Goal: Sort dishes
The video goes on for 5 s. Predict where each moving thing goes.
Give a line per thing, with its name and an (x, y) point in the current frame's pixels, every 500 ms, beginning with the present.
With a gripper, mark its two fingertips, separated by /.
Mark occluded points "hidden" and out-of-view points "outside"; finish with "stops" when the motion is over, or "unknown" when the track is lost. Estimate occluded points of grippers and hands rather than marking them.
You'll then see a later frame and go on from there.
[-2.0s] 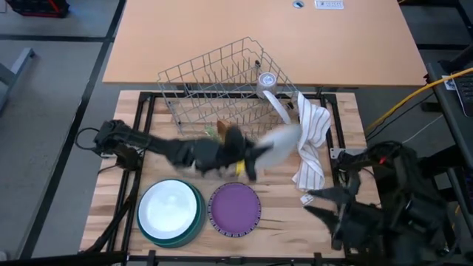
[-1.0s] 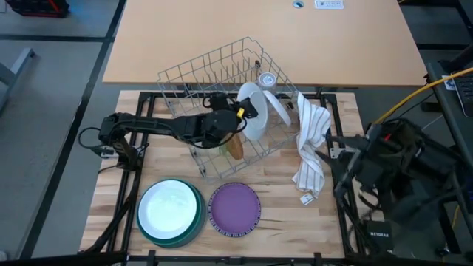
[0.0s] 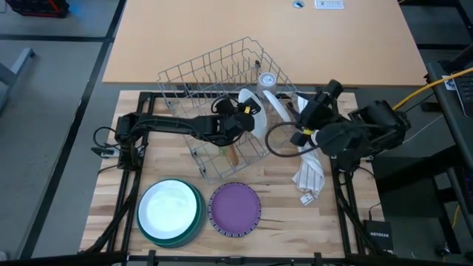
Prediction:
robot's left gripper: (248, 100)/(248, 100) (245, 100)/(245, 100) (245, 100)/(245, 100) (243, 97)/(243, 97) (246, 96)/(246, 96) (246, 97)/(248, 96) (246, 100)/(251, 98) (254, 115)/(258, 118) (233, 192)/(231, 197) (220, 211)/(218, 216) (219, 220)/(217, 224)
robot's right gripper: (288, 105)/(296, 93) (286, 107)/(293, 95) (286, 108)/(293, 96) (285, 108)/(293, 96) (284, 112)/(291, 100) (283, 115)/(289, 103) (283, 115)/(289, 103) (283, 123)/(288, 111) (281, 159)/(281, 146) (269, 170)/(269, 158) (268, 177)/(268, 166)

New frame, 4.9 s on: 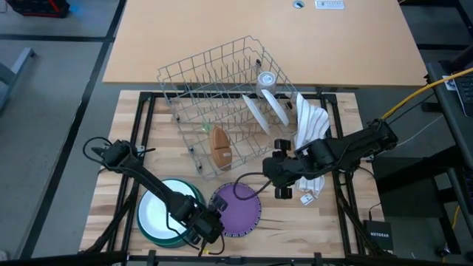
purple plate: (234, 208) (234, 208) (234, 208) (236, 207) (237, 205) (238, 204) (243, 203) (247, 205) (252, 209) (255, 204) (259, 158)
robot's left gripper: (220, 220)/(217, 223) (218, 223)/(216, 225) (218, 223)/(215, 226) (219, 222)/(215, 226) (222, 224)/(218, 227) (225, 218)/(223, 220) (231, 221)/(231, 222) (239, 227)/(239, 227) (244, 232)/(244, 232) (251, 226)/(251, 226) (265, 178)/(265, 178)
robot's right gripper: (268, 176)/(268, 165) (268, 179)/(268, 168) (266, 179)/(266, 168) (266, 179)/(266, 168) (266, 179)/(266, 169) (266, 179)/(266, 168) (268, 180)/(268, 169) (276, 214)/(271, 202) (272, 225)/(268, 214) (278, 211)/(274, 200) (291, 181)/(291, 169)

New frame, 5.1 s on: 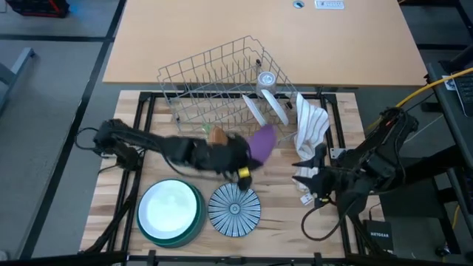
purple plate: (260, 146) (245, 129) (238, 119) (238, 115) (237, 114) (237, 115) (237, 116) (238, 120) (239, 129) (239, 124) (239, 123)
robot's left gripper: (262, 161)/(262, 161) (243, 127)/(243, 127) (237, 124)/(237, 124) (236, 112)/(236, 112) (237, 112)/(237, 112) (238, 114)/(238, 114) (239, 115)/(239, 115) (239, 117)/(240, 117) (238, 116)/(241, 117) (236, 110)/(238, 109) (236, 111)/(239, 111)
robot's right gripper: (292, 177)/(292, 165) (297, 170)/(297, 159) (297, 174)/(297, 162) (296, 174)/(297, 162) (296, 174)/(297, 162) (296, 174)/(297, 162) (297, 177)/(297, 165) (298, 178)/(297, 166) (298, 178)/(297, 166) (288, 180)/(288, 168) (269, 158)/(271, 147)

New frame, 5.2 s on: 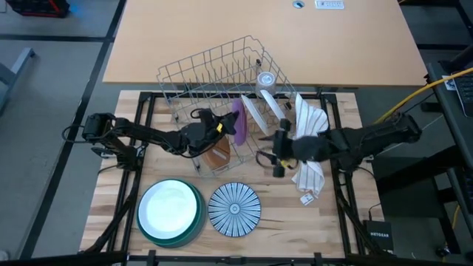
purple plate: (239, 123) (239, 122) (233, 118) (223, 118) (221, 125) (220, 131) stops
robot's left gripper: (237, 112)/(239, 112) (237, 113)/(240, 114) (237, 116)/(241, 119) (239, 125)/(243, 129) (240, 131)/(243, 135) (240, 137)/(243, 142) (228, 124)/(231, 130) (210, 121)/(212, 126) (209, 120)/(209, 125) (210, 119)/(211, 125) (206, 122)/(207, 127)
robot's right gripper: (257, 151)/(259, 140) (240, 135)/(243, 125) (242, 117)/(246, 108) (241, 120)/(244, 111) (241, 125)/(244, 116) (243, 124)/(245, 114) (245, 127)/(247, 118) (248, 138)/(249, 129) stops

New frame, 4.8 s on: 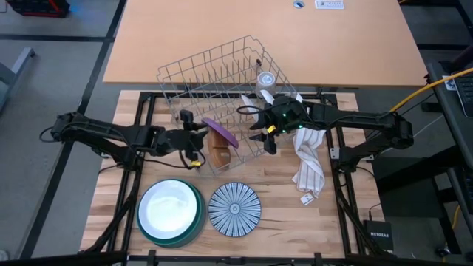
purple plate: (220, 133) (220, 133) (220, 133) (224, 130) (230, 126) (235, 121) (242, 116) (242, 121) (242, 122) (242, 120) (241, 118)
robot's left gripper: (208, 125)/(208, 131) (207, 121)/(208, 126) (211, 119)/(211, 123) (216, 118)/(216, 118) (223, 109)/(223, 109) (226, 101)/(226, 101) (234, 100)/(234, 100) (232, 107)/(232, 107) (234, 106)/(234, 106) (236, 102)/(236, 102) (237, 104)/(237, 104)
robot's right gripper: (250, 139)/(250, 130) (250, 139)/(250, 130) (250, 139)/(250, 130) (250, 138)/(250, 128) (252, 127)/(253, 117) (253, 120)/(255, 110) stops

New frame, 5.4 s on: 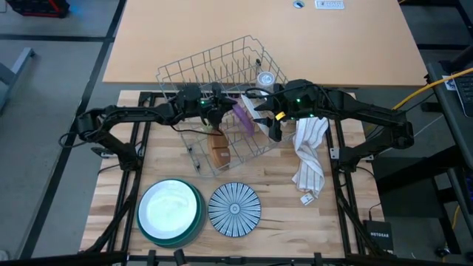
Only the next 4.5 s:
white plate: (255, 115) (255, 115) (255, 115) (255, 118) (255, 120) (254, 120) (254, 121) (253, 122) (253, 124) (253, 126)
wire dish rack: (226, 103) (226, 103) (226, 104) (225, 106) (225, 109) (225, 109) (225, 109) (224, 110) (224, 112) (223, 116)
brown wooden bowl: (219, 149) (219, 149) (217, 151) (217, 153) (218, 156) (217, 156) (217, 157) (217, 157) (217, 160) (217, 164)
grey cup: (266, 84) (266, 84) (265, 85) (266, 87) (265, 89) (265, 89) (264, 89) (264, 90) stops
white plate: (274, 108) (274, 108) (274, 108) (274, 111) (273, 113) (273, 113) (273, 114) (273, 115) stops
robot's left gripper: (238, 103)/(238, 106) (240, 108)/(240, 112) (240, 111)/(240, 115) (240, 113)/(240, 116) (242, 117)/(241, 120) (242, 116)/(242, 120) (243, 121)/(242, 125) (244, 126)/(243, 129) (242, 121)/(242, 124) (243, 128)/(242, 132)
robot's right gripper: (253, 120)/(255, 110) (253, 120)/(255, 110) (246, 126)/(247, 116) (235, 130)/(237, 120) (239, 123)/(242, 114) (244, 122)/(248, 113) stops

